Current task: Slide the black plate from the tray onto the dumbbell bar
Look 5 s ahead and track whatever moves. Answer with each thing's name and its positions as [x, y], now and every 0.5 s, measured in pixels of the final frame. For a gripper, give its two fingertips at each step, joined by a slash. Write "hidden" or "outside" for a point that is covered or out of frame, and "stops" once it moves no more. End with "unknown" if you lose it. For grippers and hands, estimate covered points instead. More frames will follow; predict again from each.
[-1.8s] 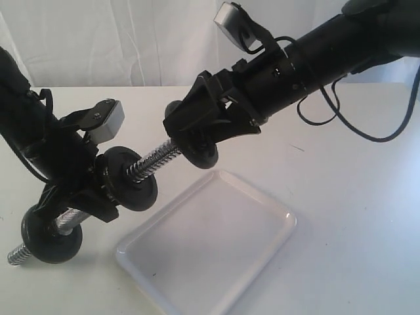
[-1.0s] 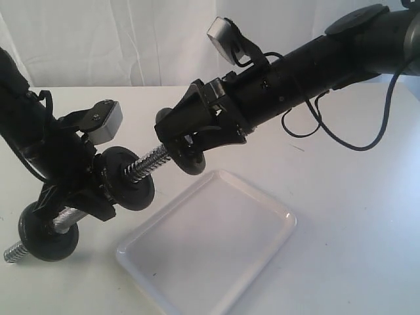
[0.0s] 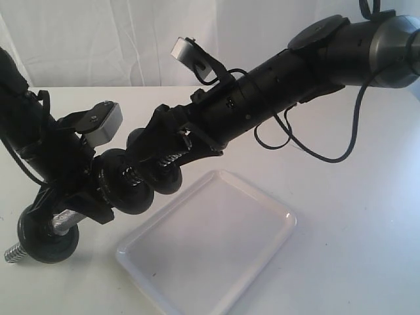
black weight plate: [155, 161] [155, 161] [144, 172] [149, 165] [153, 158] [158, 153] [159, 152] [159, 156] [135, 182] [125, 192] [124, 192]
chrome dumbbell bar with plates: [93, 203] [93, 202] [89, 202] [93, 200] [98, 197] [99, 197] [99, 197] [99, 200] [92, 207] [87, 210] [85, 209]
robot's left gripper: [119, 205]/[112, 224] [120, 204]/[112, 223] [116, 203]/[108, 222] [119, 200]/[112, 219] [127, 196]/[121, 215] [127, 197]/[121, 216] [127, 197]/[121, 215] [125, 202]/[118, 220] [121, 206]/[113, 225] [93, 218]/[81, 237] [106, 212]/[96, 231]
robot's right gripper: [129, 155]/[166, 158] [129, 156]/[165, 158] [120, 165]/[156, 172] [122, 159]/[159, 161] [128, 152]/[165, 152] [133, 149]/[169, 147] [133, 146]/[173, 149] [135, 160]/[168, 153] [126, 144]/[163, 140] [137, 136]/[173, 134] [184, 162]/[216, 156]

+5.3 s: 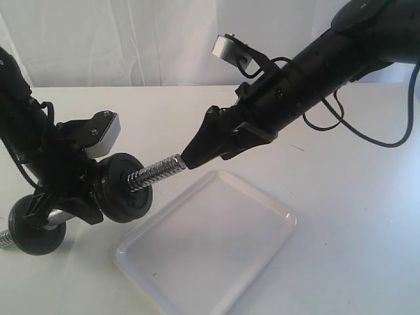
black weight plate: [126, 187] [130, 178] [134, 146] [143, 130] [147, 134] [150, 139] [154, 145] [158, 151] [160, 153] [162, 159] [163, 160]
chrome dumbbell bar with plates: [86, 204] [89, 195] [94, 178] [106, 172] [109, 176] [109, 180] [110, 182] [111, 185] [112, 186] [112, 189] [112, 190]
robot's left gripper: [109, 202]/[101, 221] [112, 191]/[106, 210] [115, 165]/[119, 181] [127, 148]/[139, 157] [129, 162]/[140, 172] [130, 163]/[140, 173] [133, 164]/[142, 175] [135, 173]/[145, 183] [137, 174]/[146, 184] [139, 179]/[148, 189] [139, 179]/[148, 189]
robot's right gripper: [186, 164]/[218, 157] [229, 184]/[272, 171] [260, 182]/[311, 167] [261, 190]/[313, 178] [263, 191]/[316, 179] [289, 180]/[290, 180] stops

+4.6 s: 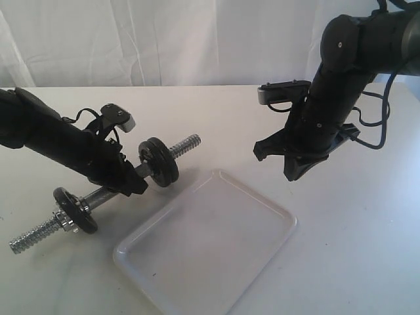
chrome dumbbell bar with plates: [112, 190] [112, 190] [112, 190] [112, 190] [112, 189] [114, 188] [112, 184] [109, 180] stops
robot's left gripper: [139, 179]/[148, 189] [139, 179]/[148, 189] [139, 179]/[148, 189] [139, 180]/[148, 190] [142, 171]/[154, 181] [145, 156]/[162, 167] [140, 156]/[148, 161] [117, 162]/[118, 163] [110, 153]/[112, 153] [76, 97]/[78, 98] [28, 114]/[30, 115]
robot's right gripper: [289, 178]/[289, 178] [289, 178]/[289, 178] [289, 178]/[289, 178] [289, 178]/[289, 178] [289, 179]/[289, 179] [289, 179]/[289, 179] [290, 182]/[290, 182] [290, 181]/[290, 181] [290, 182]/[290, 182] [299, 145]/[299, 145] [365, 108]/[365, 108]

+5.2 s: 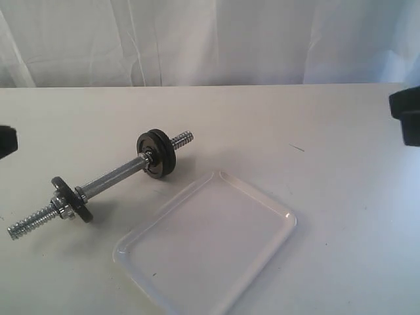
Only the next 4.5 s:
robot's left gripper: [2, 136]/[4, 137] outside outside outside outside outside outside outside outside outside
robot's right gripper: [395, 109]/[395, 109] outside outside outside outside outside stops

